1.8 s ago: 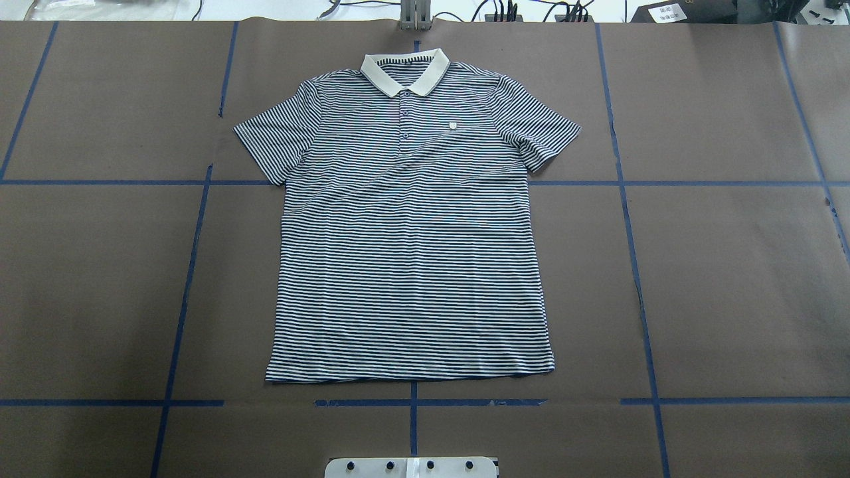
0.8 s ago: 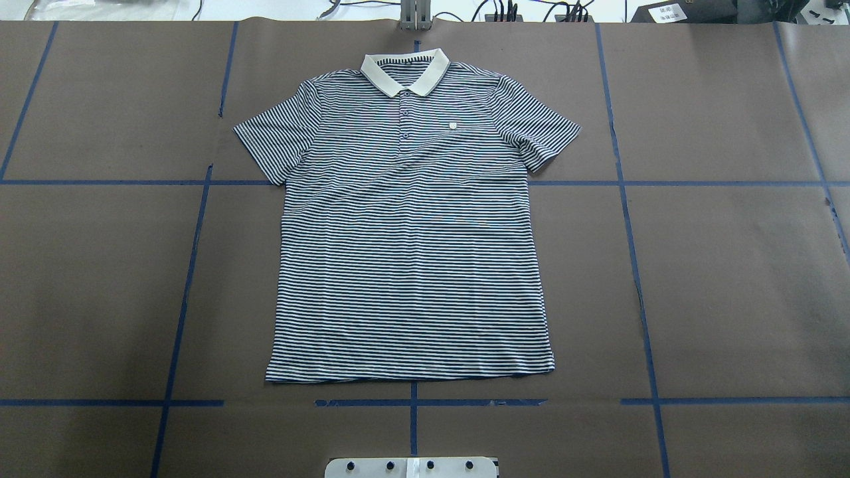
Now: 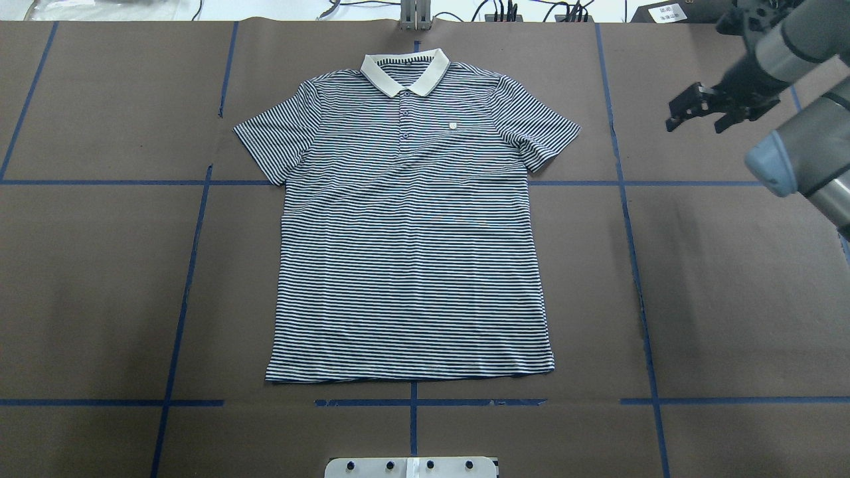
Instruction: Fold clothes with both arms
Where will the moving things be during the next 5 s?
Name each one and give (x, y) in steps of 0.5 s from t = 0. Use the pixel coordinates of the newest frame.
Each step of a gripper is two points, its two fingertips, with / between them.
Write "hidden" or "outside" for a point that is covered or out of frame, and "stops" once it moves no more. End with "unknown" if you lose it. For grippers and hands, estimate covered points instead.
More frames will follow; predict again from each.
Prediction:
robot's left gripper: outside outside outside outside outside outside outside outside outside outside (64, 125)/(105, 128)
robot's right gripper: (661, 126)/(706, 128) (589, 109)/(628, 118) (565, 115)/(602, 121) (565, 125)/(591, 129) (570, 128)/(584, 130) (547, 118)/(548, 118) (493, 120)/(493, 120) (480, 110)/(480, 110) (484, 106)/(484, 106) (470, 92)/(494, 99) (502, 83)/(547, 99)

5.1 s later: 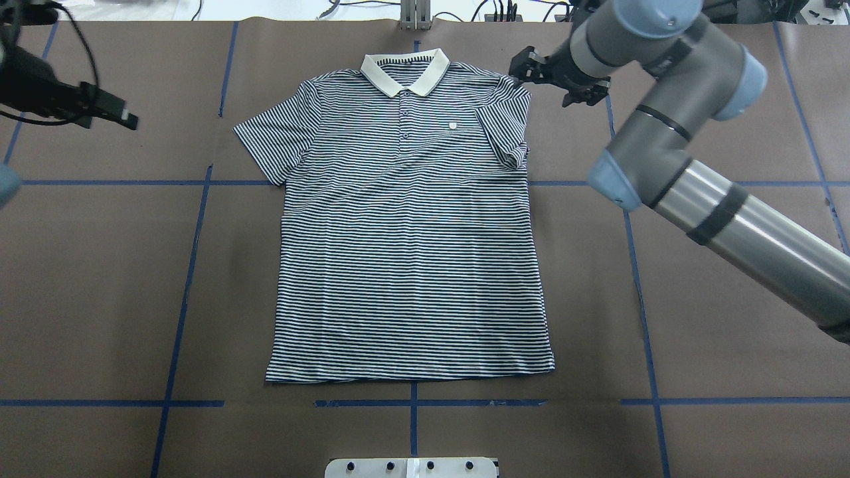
robot's left gripper: (93, 124)/(135, 126) (204, 123)/(242, 119) (225, 124)/(256, 121) (230, 130)/(255, 128) (228, 131)/(252, 129) (229, 130)/(252, 129) (235, 128)/(245, 127) (249, 118)/(250, 118) (268, 103)/(268, 103) (335, 109)/(336, 108) (345, 105)/(345, 105)
robot's right gripper: (517, 85)/(562, 102) (617, 110)/(662, 124) (645, 116)/(691, 129) stops

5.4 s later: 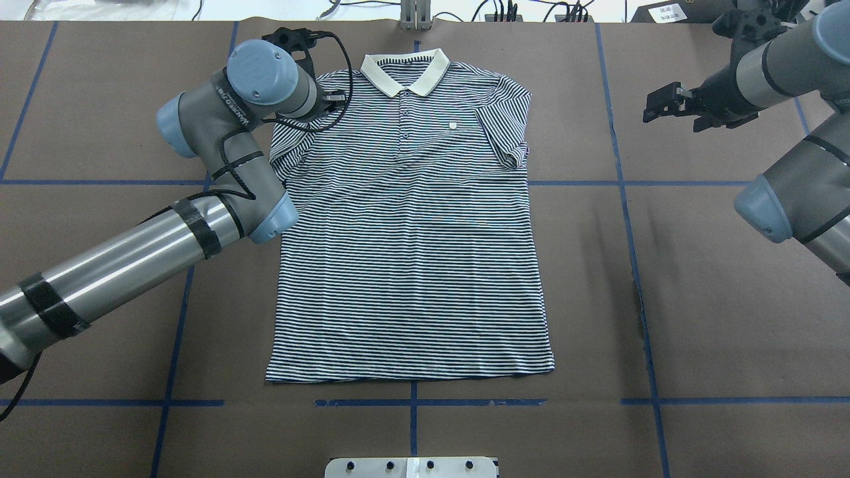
robot's left gripper: (320, 115)/(323, 114) (298, 127)/(312, 125) (302, 128)/(316, 126) (309, 126)/(310, 126) (315, 117)/(315, 117) (332, 108)/(332, 108) (338, 108)/(339, 108) (332, 116)/(353, 113) (303, 169)/(324, 167) (290, 184)/(312, 183) (285, 187)/(308, 186)
robot's right gripper: (645, 118)/(691, 127) (645, 118)/(691, 127) (646, 119)/(692, 127) (646, 120)/(692, 129) (647, 121)/(693, 129) (648, 122)/(694, 131) (648, 122)/(694, 131) (619, 129)/(664, 146) (536, 238)/(581, 263) (517, 336)/(558, 364) (526, 357)/(560, 381)

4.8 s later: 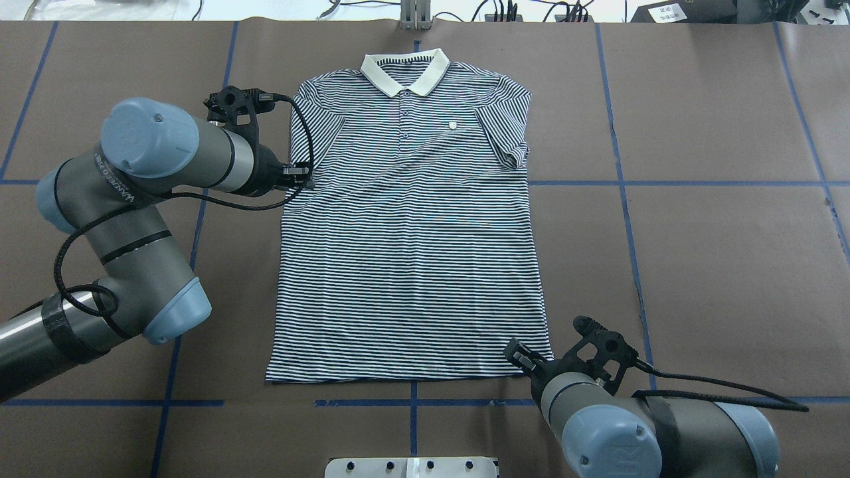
striped polo shirt: (410, 224) (410, 224) (410, 224) (410, 224) (410, 224) (410, 224) (410, 224) (411, 225) (411, 227) (413, 238) (417, 265)
robot's left gripper: (287, 186)/(310, 185) (284, 188)/(307, 187) (284, 189)/(307, 187) (281, 186)/(305, 185) (275, 200)/(298, 198) (266, 315)/(292, 310) (261, 376)/(288, 371) (261, 383)/(283, 378) (274, 380)/(274, 380) (269, 395)/(270, 395) (264, 404)/(265, 404)
robot's right gripper: (522, 355)/(557, 380) (529, 356)/(561, 380) (535, 347)/(561, 367) (541, 355)/(545, 357) (540, 352)/(541, 352) (543, 350)/(544, 351) (543, 351)/(544, 351) (543, 351)/(544, 351) (542, 351)/(542, 351) (557, 364)/(558, 365) (579, 365)/(580, 365)

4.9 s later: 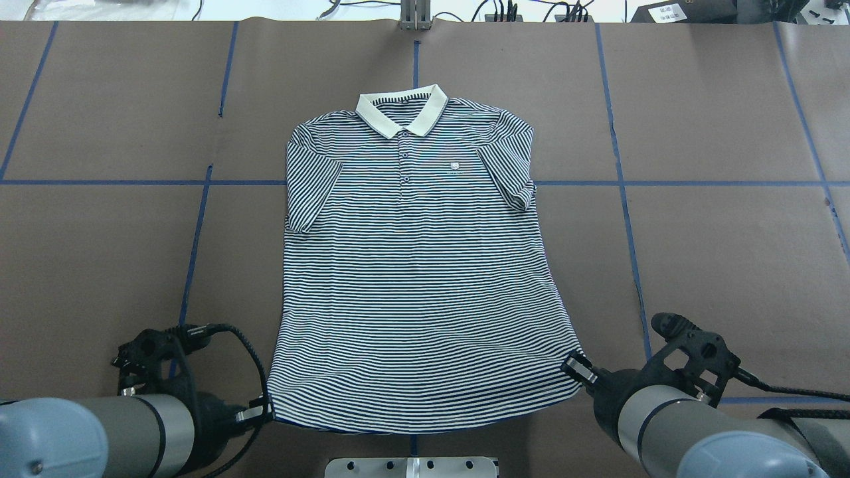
striped polo shirt: (417, 271) (414, 227) (414, 204) (412, 189) stops
robot's left gripper: (260, 412)/(261, 412) (293, 278)/(294, 278) (280, 181)/(280, 180) (284, 146)/(285, 146) (284, 124)/(284, 124) (286, 121)/(286, 121) (287, 122)/(293, 122) (284, 134)/(295, 132) stops
robot's right gripper: (581, 371)/(582, 371) (540, 270)/(541, 271) (542, 179)/(543, 179) (535, 138)/(536, 138) (529, 121)/(530, 121) (525, 117)/(526, 117) (515, 109)/(528, 115) (528, 144)/(547, 155) (528, 196)/(553, 213) (523, 212)/(550, 231) (531, 227)/(547, 237)

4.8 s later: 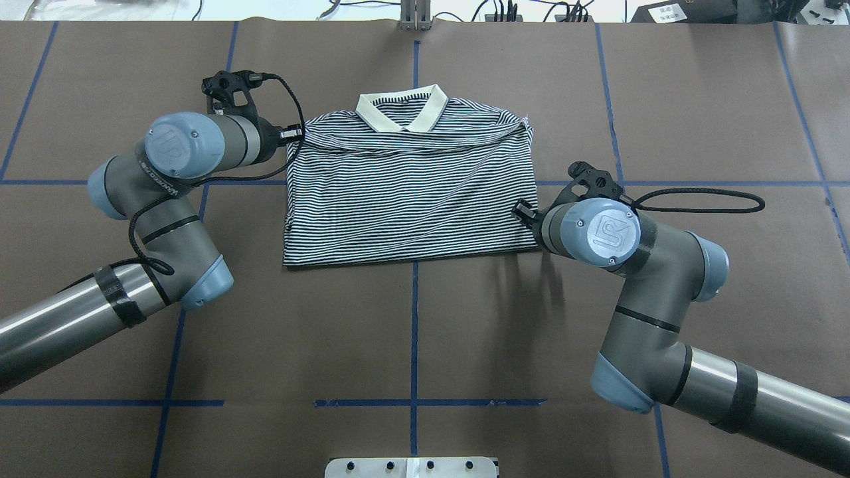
striped polo shirt: (412, 182) (414, 192) (419, 205) (454, 294) (467, 333) stops
robot's left gripper: (284, 138)/(295, 136) (289, 135)/(301, 132) (295, 131)/(306, 128) (312, 133)/(323, 129) (306, 160)/(317, 155) (292, 233)/(308, 227) (297, 296)/(315, 290) (297, 317)/(315, 311) (298, 322)/(316, 318) (303, 312)/(319, 308) (303, 309)/(316, 306)
robot's right gripper: (525, 221)/(550, 238) (542, 239)/(542, 239) (542, 292)/(542, 292) (547, 420)/(547, 420) (539, 459)/(570, 475) (537, 309)/(593, 338) (579, 210)/(637, 230) (581, 200)/(638, 220) stops

